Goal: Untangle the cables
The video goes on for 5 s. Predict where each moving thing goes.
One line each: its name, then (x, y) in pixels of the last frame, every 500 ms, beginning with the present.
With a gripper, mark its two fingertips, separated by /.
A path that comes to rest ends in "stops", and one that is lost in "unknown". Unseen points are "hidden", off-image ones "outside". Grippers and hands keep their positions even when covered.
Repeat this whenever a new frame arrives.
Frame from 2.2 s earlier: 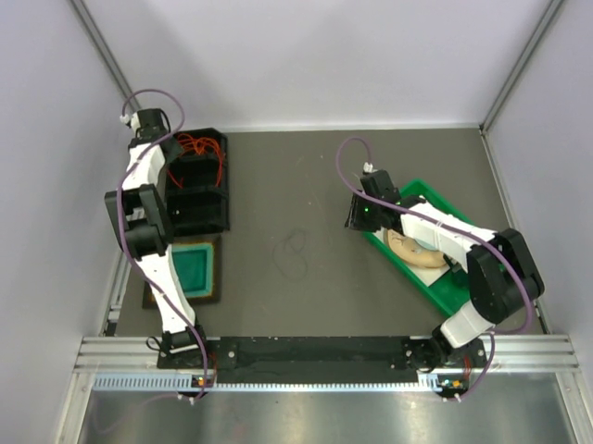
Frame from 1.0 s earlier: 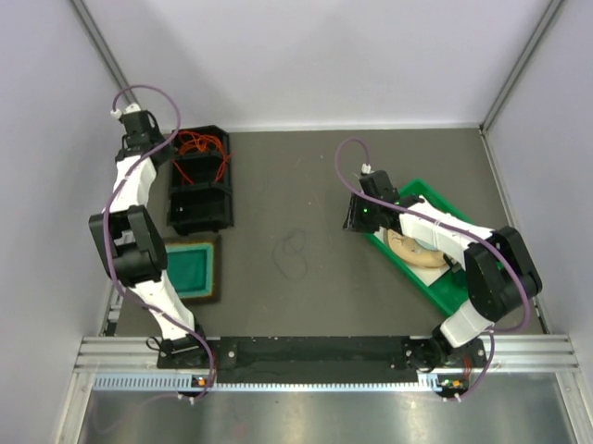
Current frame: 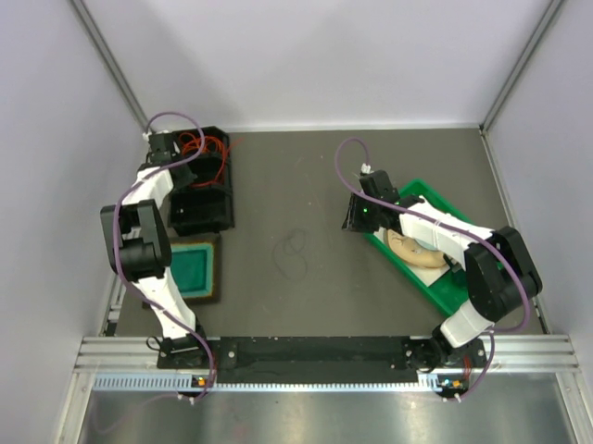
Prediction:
robot's left gripper: (189, 182)/(189, 182) (186, 179)/(191, 176) (176, 165)/(191, 158) (173, 150)/(188, 146) (176, 145)/(190, 147) (176, 148)/(188, 150) (175, 145)/(183, 147) (172, 144)/(181, 146) (175, 148)/(184, 150) stops
robot's right gripper: (344, 227)/(351, 228) (344, 227)/(351, 228) (342, 225)/(350, 226) (313, 204)/(326, 206) (314, 208)/(326, 209) (314, 210)/(326, 212) stops

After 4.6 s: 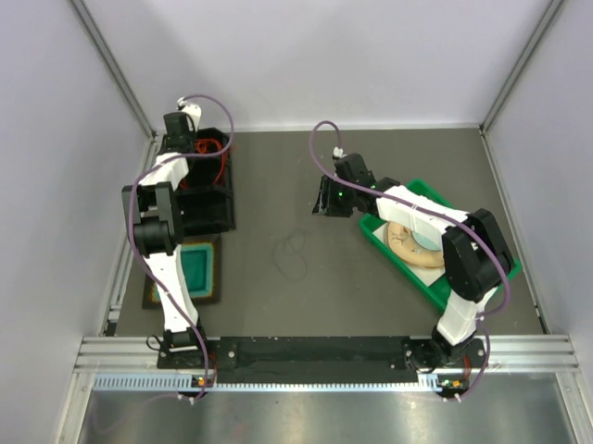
red cable: (202, 164) (204, 164) (205, 164) (206, 167) (206, 171) (207, 174) (208, 176) (209, 175) stops
robot's left gripper: (173, 145)/(182, 147) (175, 150)/(181, 151) (177, 149)/(177, 149) (175, 153)/(175, 153) (177, 184)/(177, 184) (179, 189)/(179, 189) (188, 192)/(188, 192) (193, 195)/(193, 195) (201, 190)/(201, 190) (200, 180)/(200, 180) (198, 183)/(198, 183)

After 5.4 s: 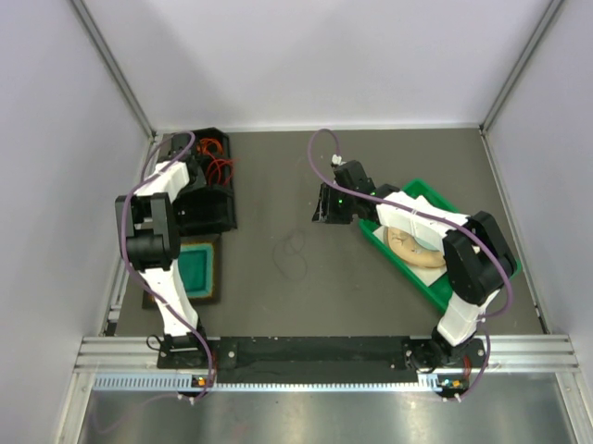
robot's left gripper: (199, 183)/(197, 179) (197, 184)/(193, 174) (190, 174)/(184, 157) (189, 171)/(189, 145) (210, 154)/(226, 139) (214, 167)/(234, 157) (216, 168)/(222, 166) (211, 175)/(211, 175) (208, 181)/(208, 181) (201, 170)/(213, 163) (206, 156)/(229, 154)

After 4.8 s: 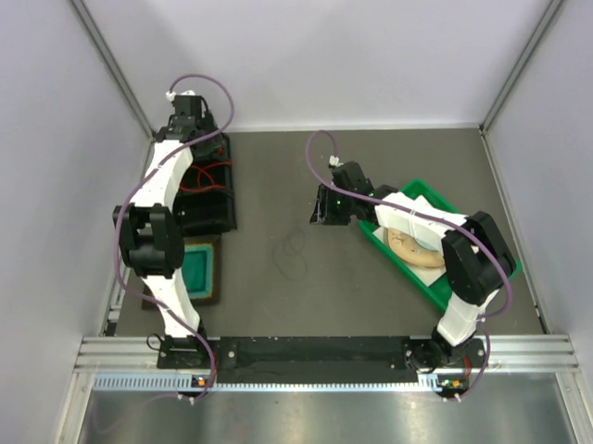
robot's left gripper: (200, 152)/(219, 145) (199, 167)/(220, 169) (201, 182)/(219, 186) (200, 181)/(212, 184) (203, 182)/(214, 184) (176, 176)/(191, 172) (183, 205)/(195, 198) (187, 199)/(196, 193) (190, 185)/(198, 179) (194, 175)/(202, 170) (190, 163)/(198, 157)

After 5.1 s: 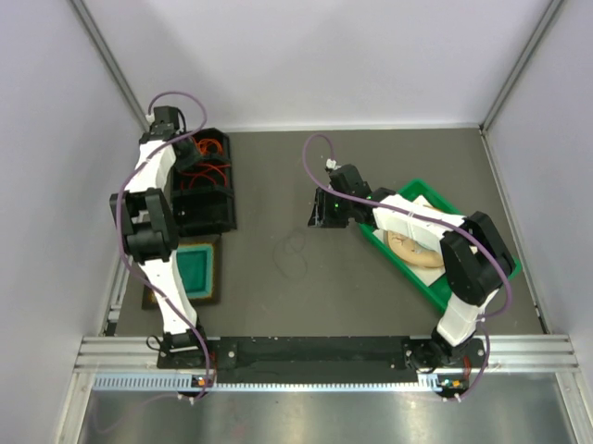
thin gray cable: (290, 253) (290, 253) (290, 253) (290, 253) (290, 253) (289, 254) (289, 245) (265, 215) (202, 204) (204, 217) (214, 190)
robot's left gripper: (192, 167)/(200, 163) (195, 176)/(203, 171) (178, 163)/(199, 151) (233, 198)/(261, 192) (272, 240)/(298, 241) (285, 234)/(288, 235) (279, 224)/(279, 224) (211, 144)/(211, 144) (163, 148)/(163, 148) (192, 200)/(192, 200) (193, 116)/(193, 116)
robot's right gripper: (309, 225)/(320, 225) (309, 225)/(320, 225) (309, 225)/(320, 226) (320, 218)/(342, 219) (356, 210)/(381, 211) (357, 214)/(381, 216) (357, 214)/(381, 215) (357, 213)/(381, 214) (353, 213)/(377, 214) stops

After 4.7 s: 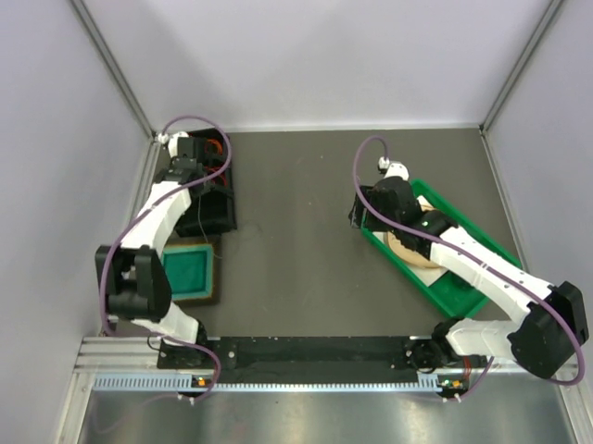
thin gray cable: (205, 223) (210, 178) (191, 138) (206, 156) (206, 170) (203, 181) (208, 198) (232, 229) (253, 256) stops
robot's left gripper: (198, 188)/(198, 188) (179, 70)/(179, 70) (150, 27)/(150, 27) (184, 82)/(184, 82) (179, 96)/(179, 96) (181, 100)/(181, 100) (198, 145)/(198, 145) (226, 212)/(226, 212) (246, 240)/(249, 240) (237, 244)/(261, 238) (231, 251)/(260, 241)
robot's right gripper: (352, 215)/(375, 216) (350, 216)/(373, 217) (348, 217)/(371, 218) (347, 217)/(370, 219) (345, 219)/(367, 220) (345, 219)/(367, 220) (345, 223)/(367, 224) stops

